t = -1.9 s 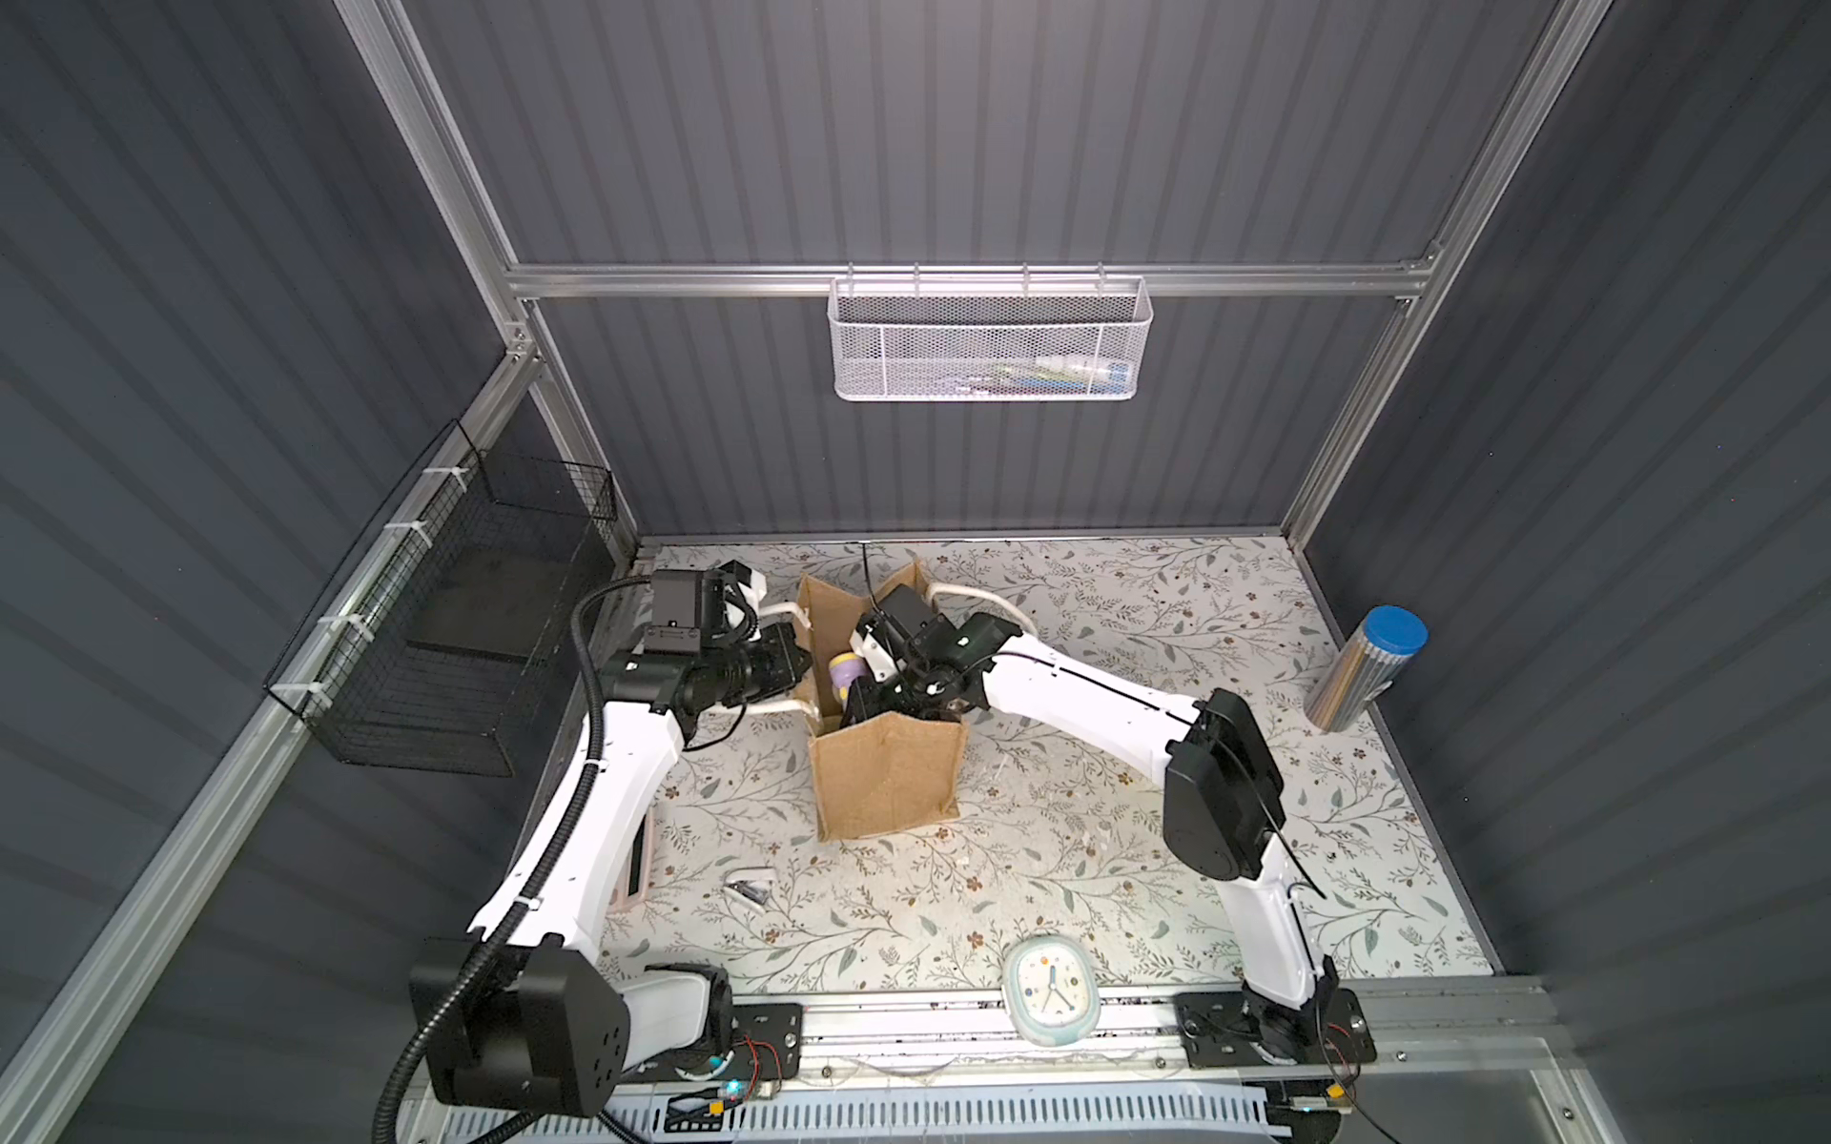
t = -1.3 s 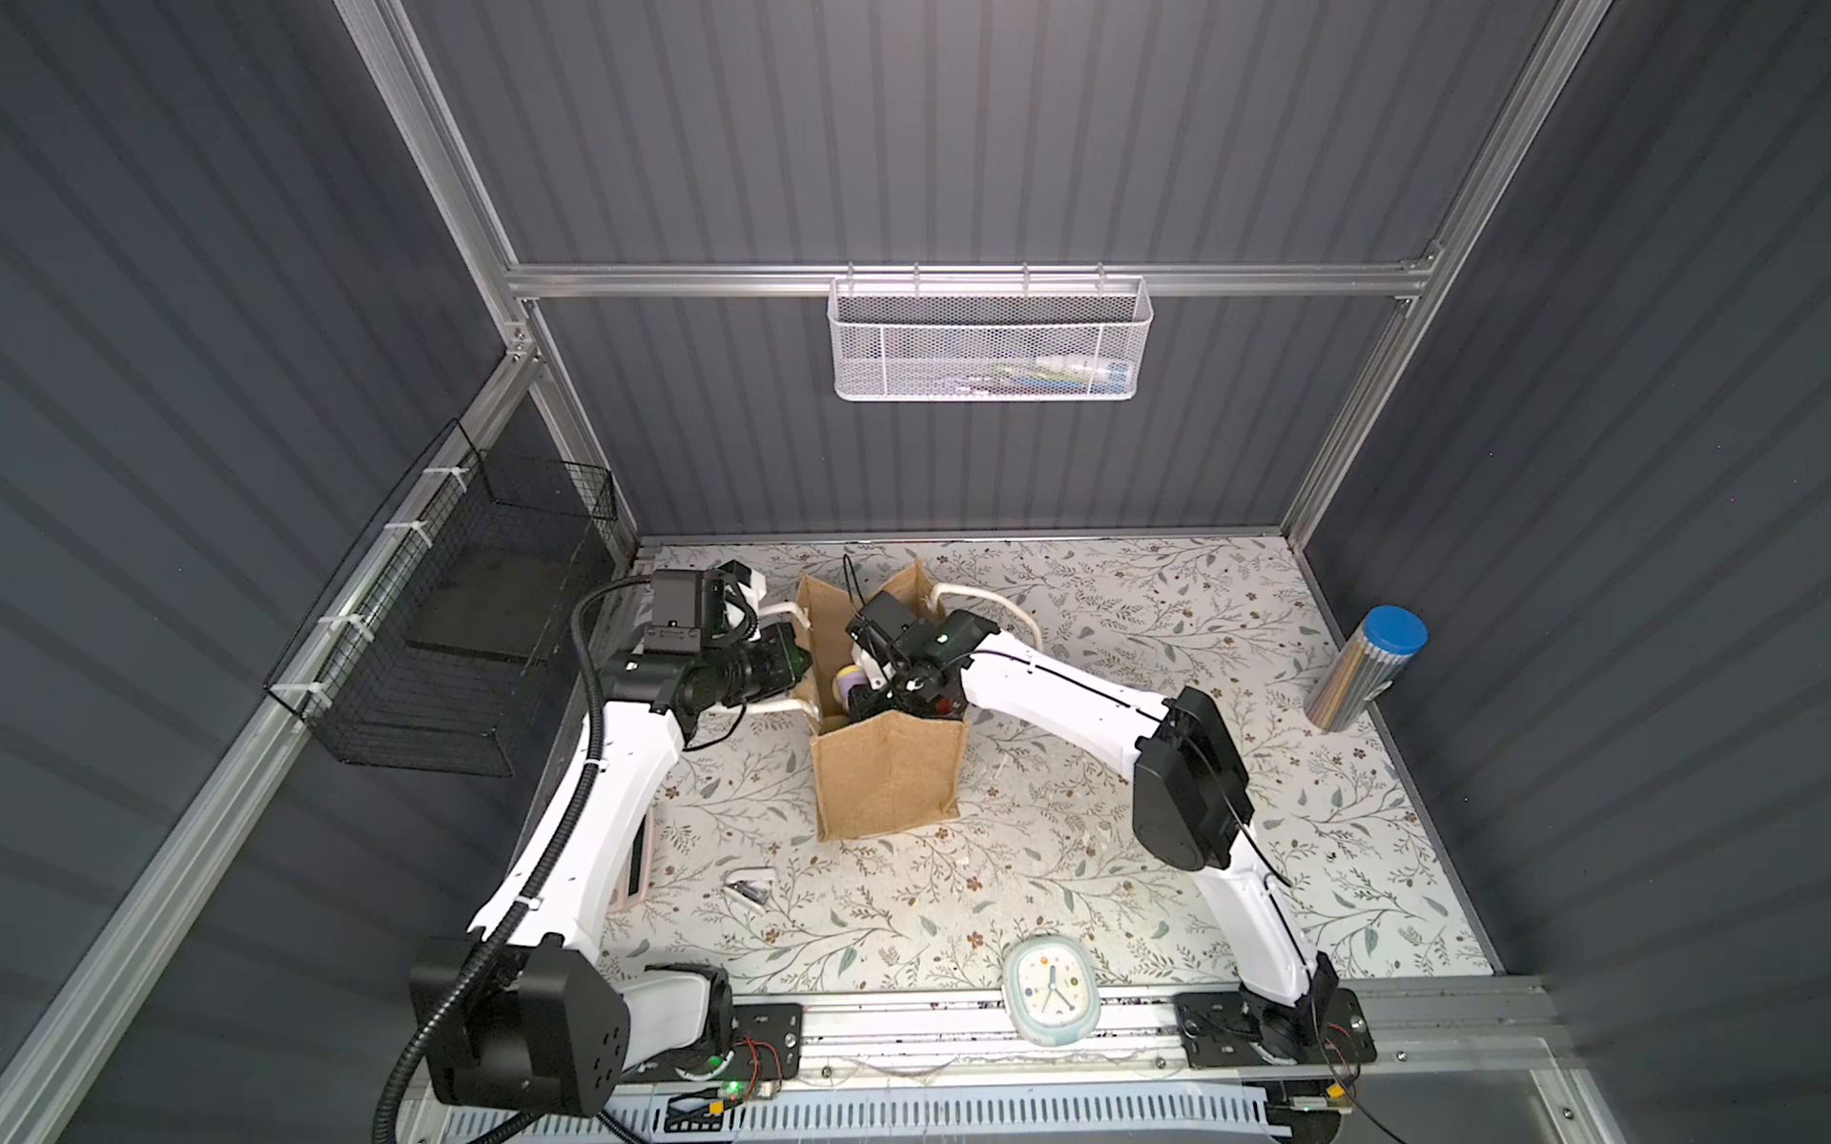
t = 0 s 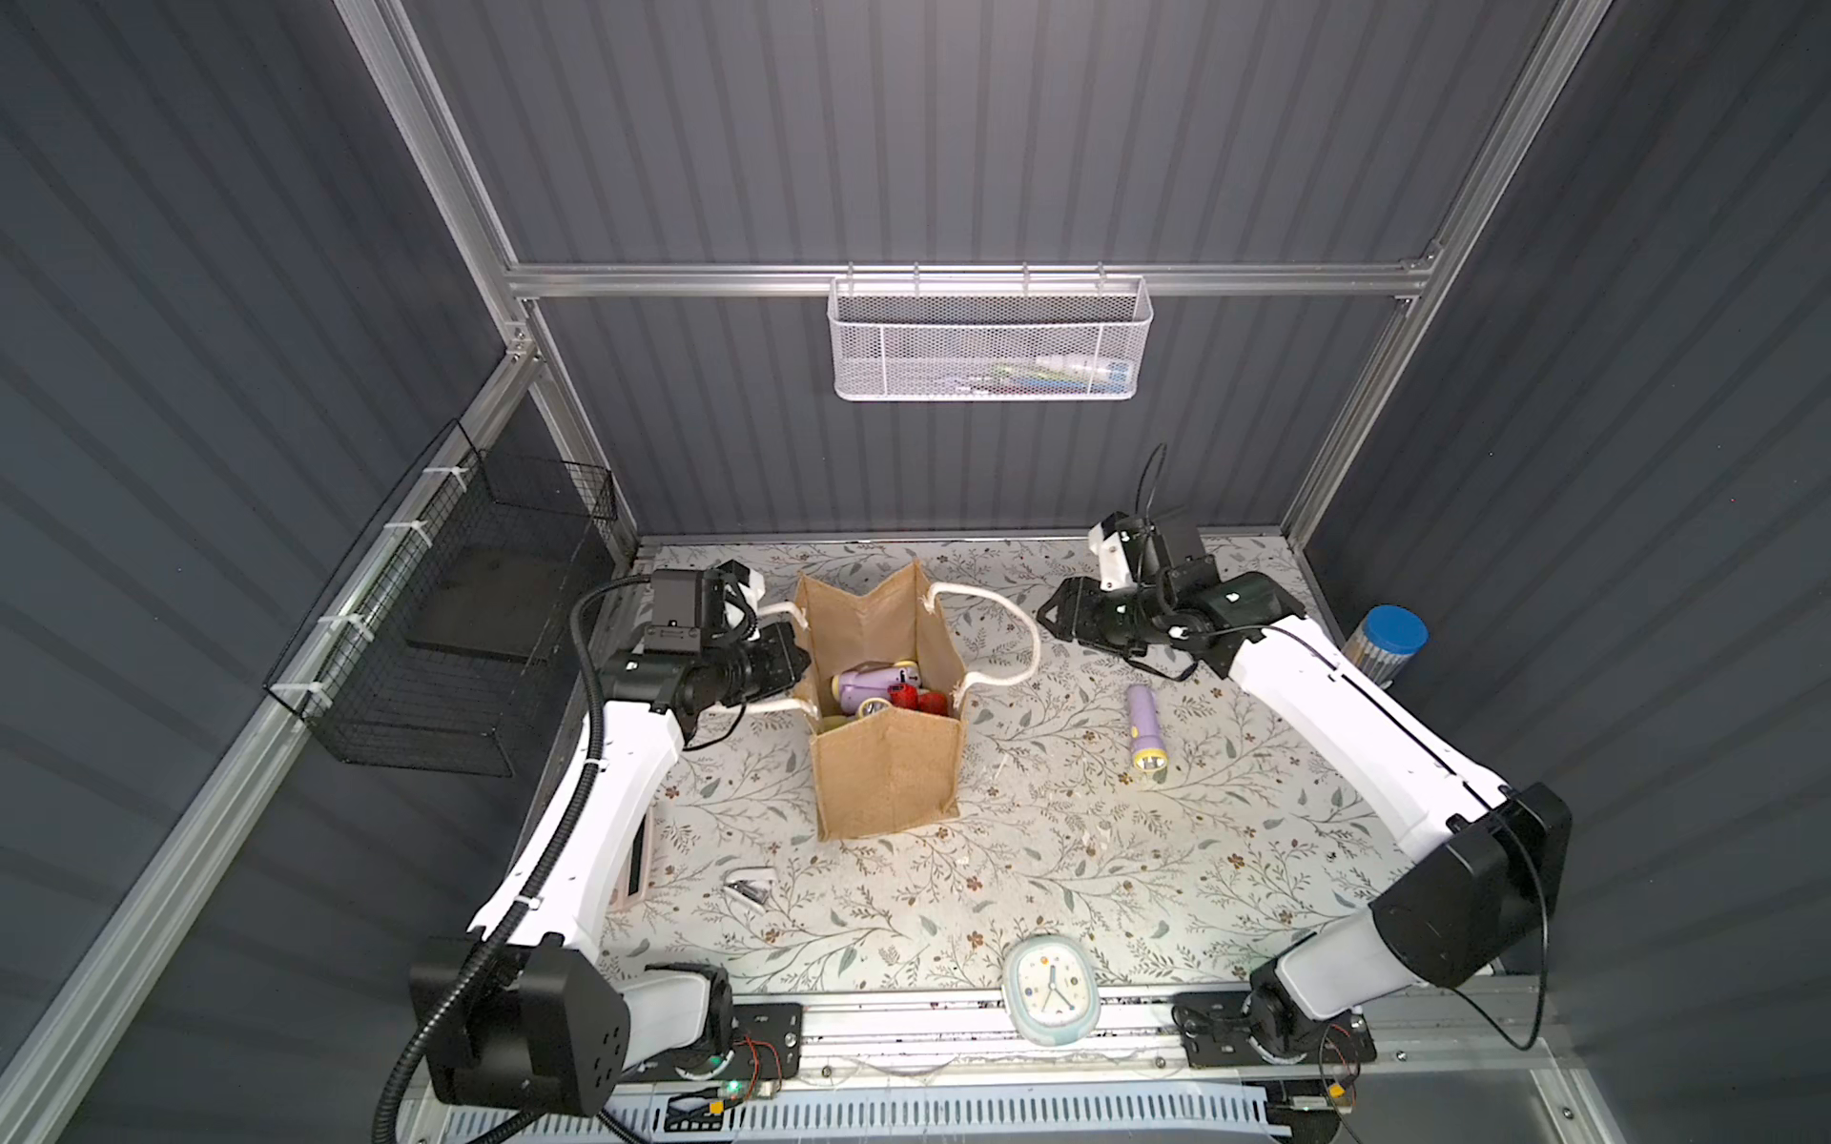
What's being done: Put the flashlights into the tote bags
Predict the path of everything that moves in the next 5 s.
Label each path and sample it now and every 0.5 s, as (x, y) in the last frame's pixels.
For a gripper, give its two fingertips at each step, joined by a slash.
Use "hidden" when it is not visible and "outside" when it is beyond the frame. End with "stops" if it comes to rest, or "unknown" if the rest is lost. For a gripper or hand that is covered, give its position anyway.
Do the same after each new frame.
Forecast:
purple flashlight with yellow rim: (1144, 729) (1144, 729) (1144, 729) (1144, 729) (1144, 728) (1144, 726) (1144, 726) (1152, 716) (1129, 672) (1079, 616) (990, 591)
robot's right gripper: (1039, 616)/(1073, 627) (1128, 672)/(1162, 689) (1141, 691)/(1177, 707) (1142, 708)/(1178, 722) (1131, 705)/(1166, 717) (1128, 704)/(1161, 714) (1134, 705)/(1157, 713) (1142, 692)/(1165, 701) (1114, 636)/(1137, 644) (1057, 570)/(1081, 576) (966, 555)/(985, 558)

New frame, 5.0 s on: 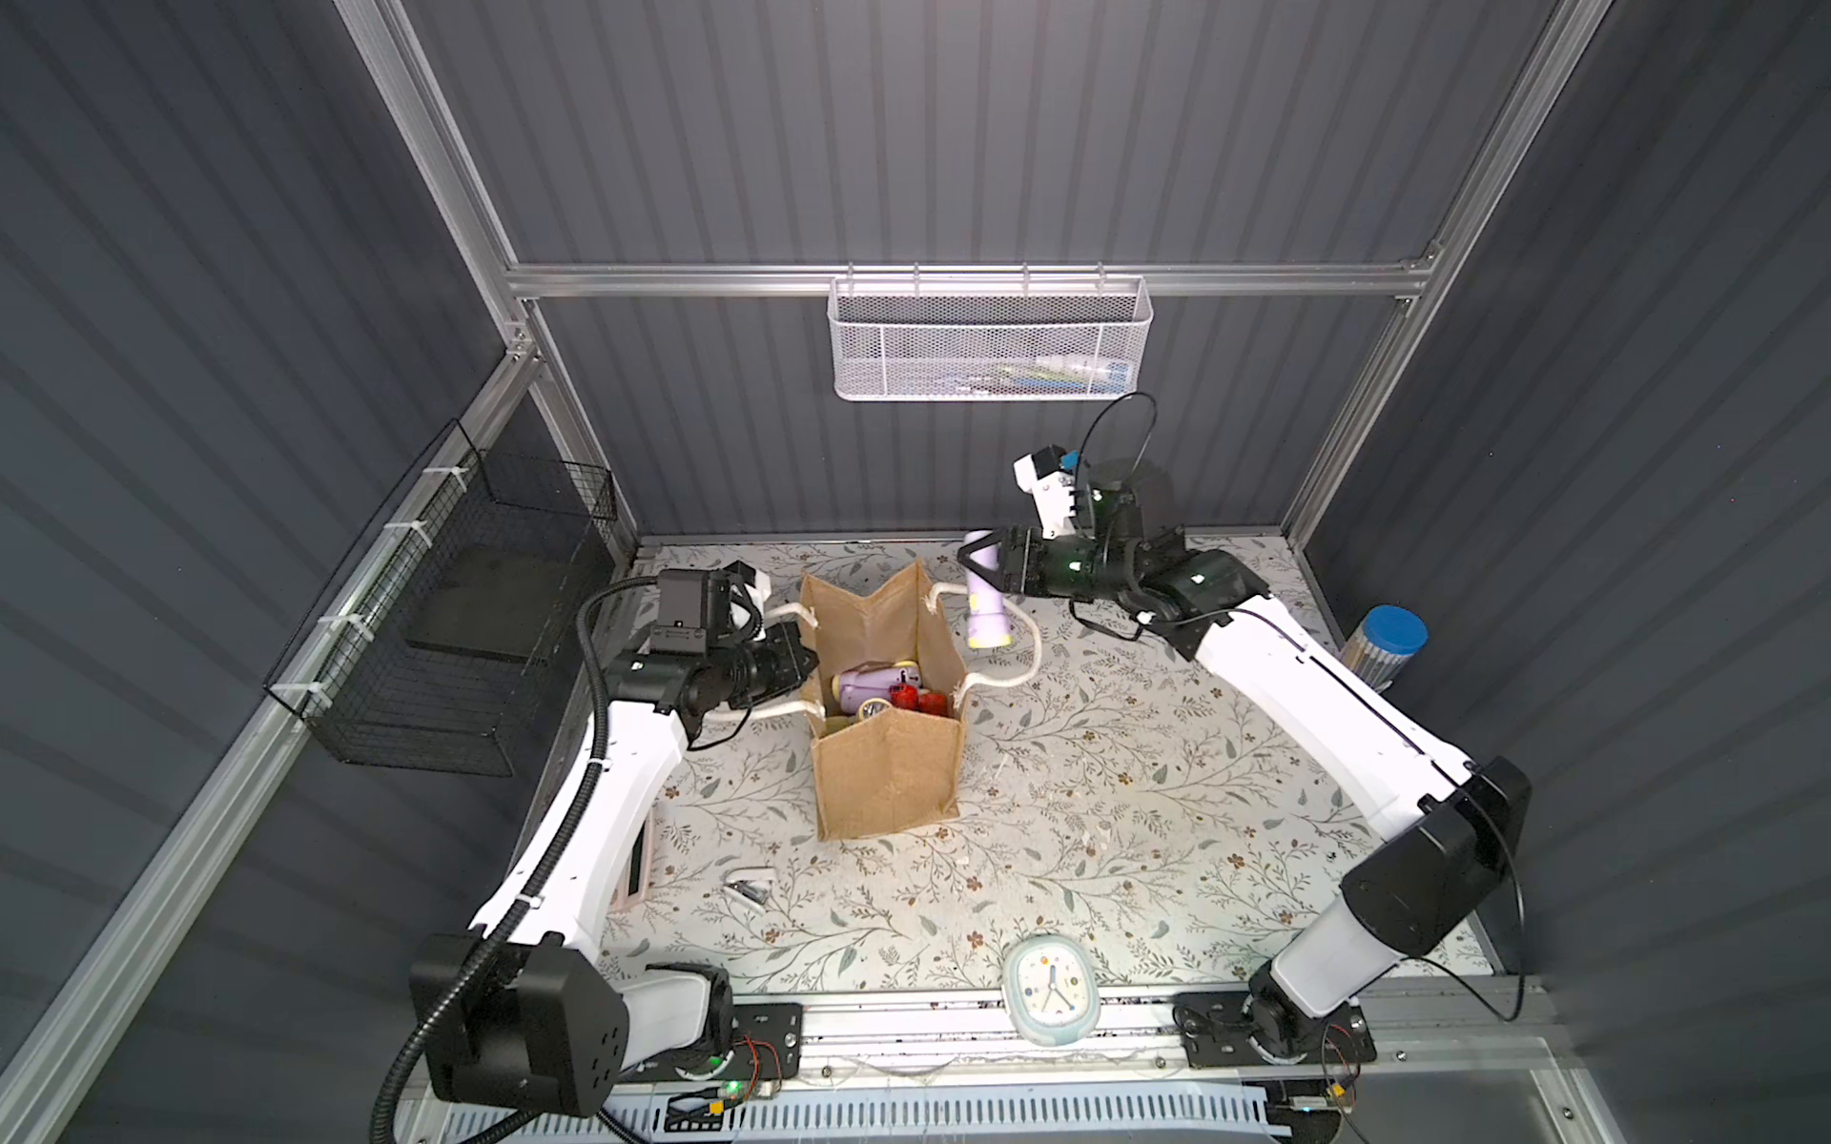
purple flashlight with yellow rim: (984, 589) (910, 612) (886, 653) (899, 679) stops
robot's right gripper: (959, 557)/(977, 559) (879, 579)/(898, 578) (846, 625)/(867, 622) (876, 655)/(901, 648) (886, 671)/(911, 664) (879, 677)/(904, 671) (876, 679)/(903, 672) (863, 677)/(901, 666) (864, 631)/(904, 620) (901, 622)/(946, 612) (921, 659)/(958, 651)

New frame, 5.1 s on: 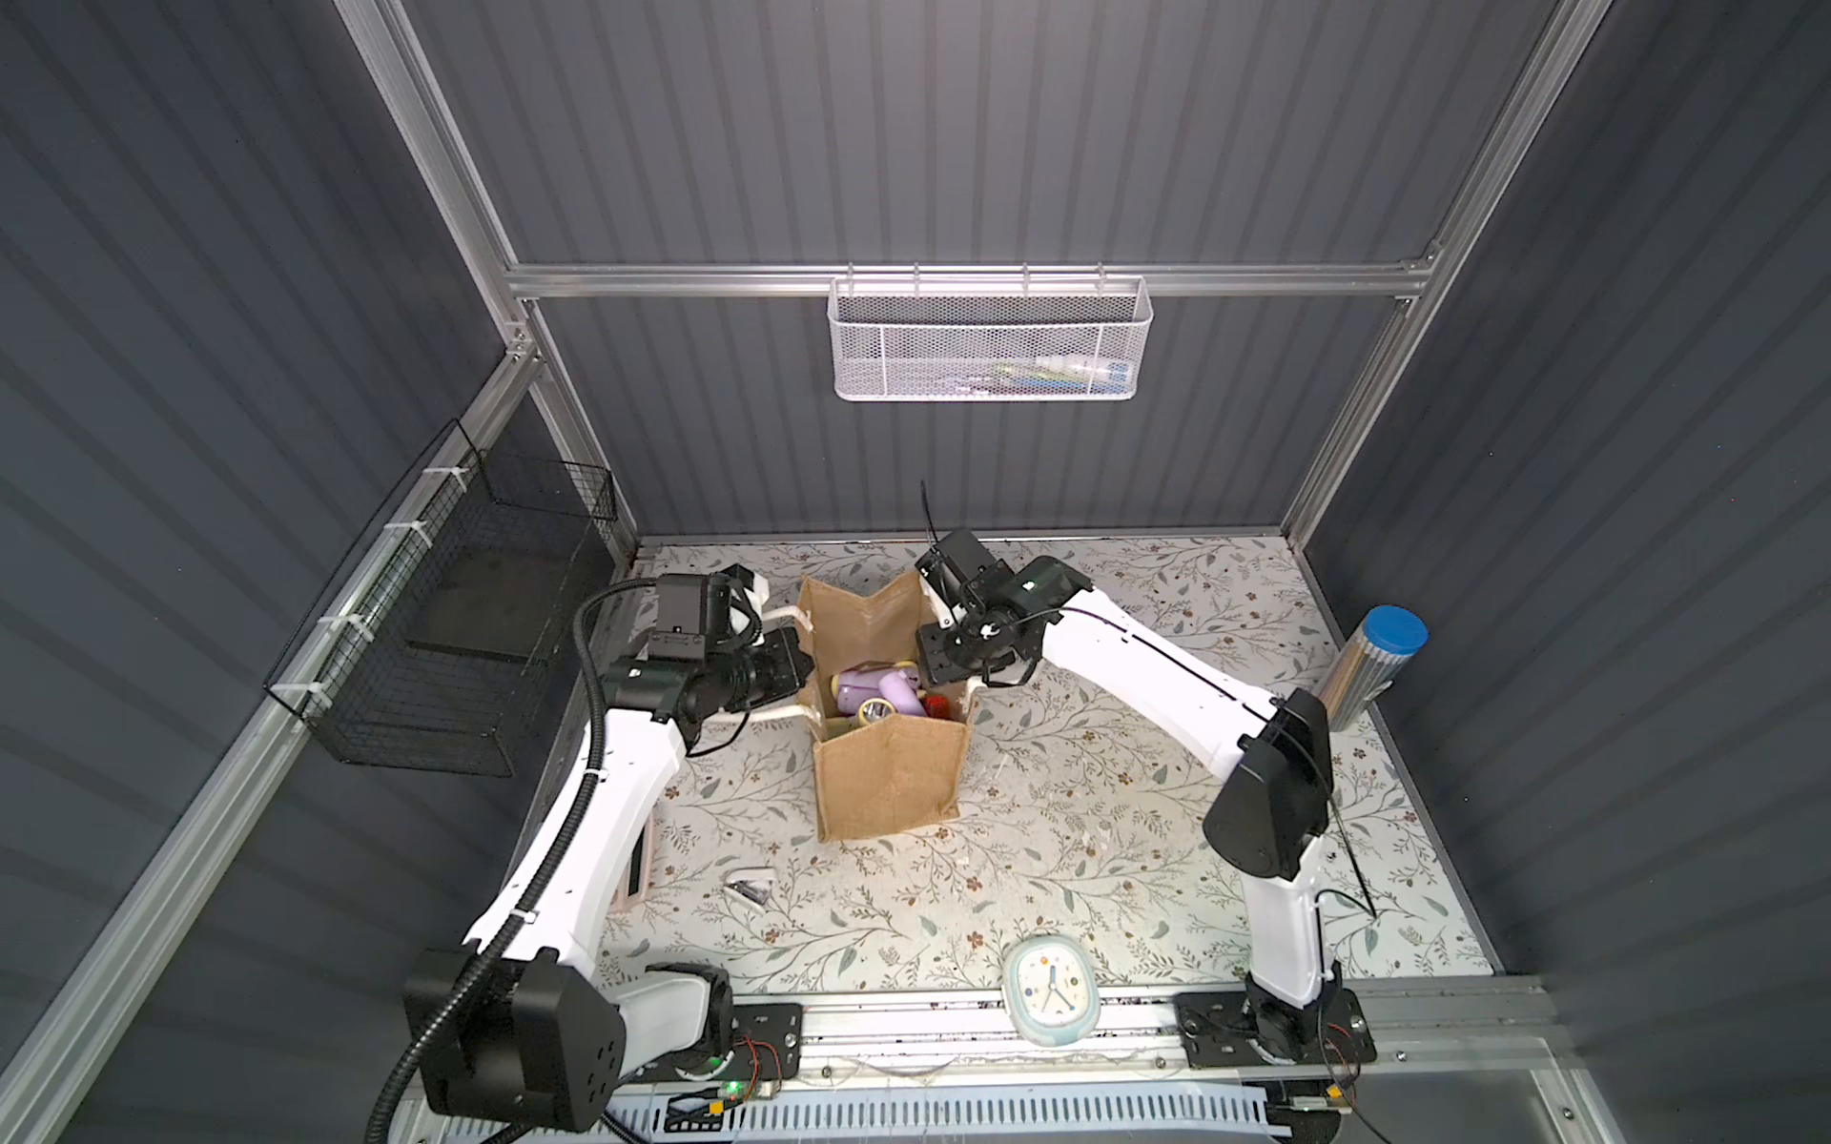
brown tote bag: (887, 706) (903, 702) (961, 686) (1001, 684) stops
purple flashlight with yellow rim: (896, 692) (911, 690) (970, 681) (1016, 672) stops
robot's left gripper: (808, 663)/(810, 663) (810, 663)/(812, 662) (877, 647)/(878, 646) (926, 628)/(927, 628) (919, 602)/(944, 596) (892, 559)/(958, 557) (792, 532)/(861, 523) (733, 572)/(800, 558) (678, 663)/(747, 647) (677, 706)/(745, 691) (697, 702)/(764, 691)
robot's right gripper: (921, 669)/(955, 662) (935, 663)/(937, 663) (1022, 639)/(1024, 639) (1044, 633)/(1063, 639) (1038, 613)/(1066, 621) (1055, 570)/(1116, 577) (1134, 559)/(1205, 566) (1208, 611)/(1280, 629) (1221, 660)/(1290, 680) (1216, 684)/(1284, 702) (1187, 681)/(1253, 686)

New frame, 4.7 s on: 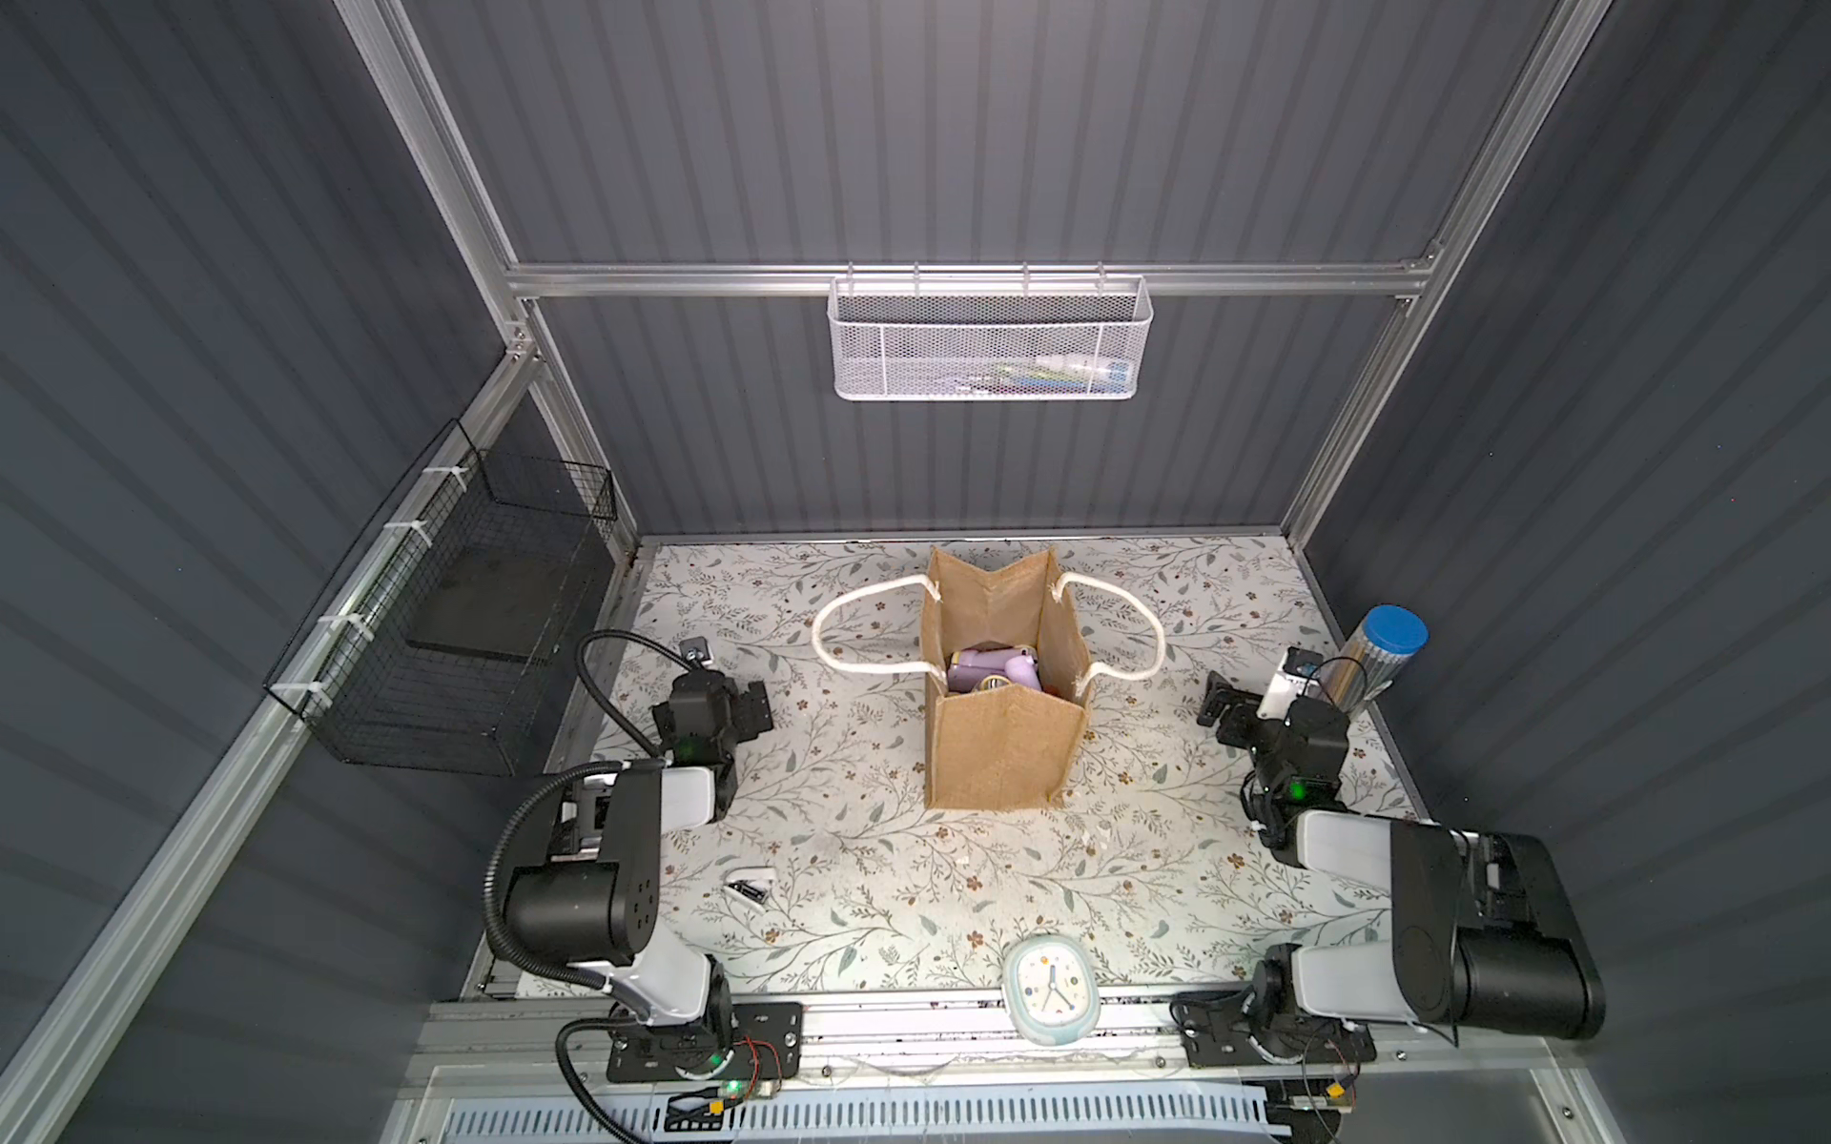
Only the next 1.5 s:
robot's left gripper: (684, 702)/(751, 688) (721, 708)/(788, 705) (704, 699)/(772, 692) (704, 699)/(772, 692)

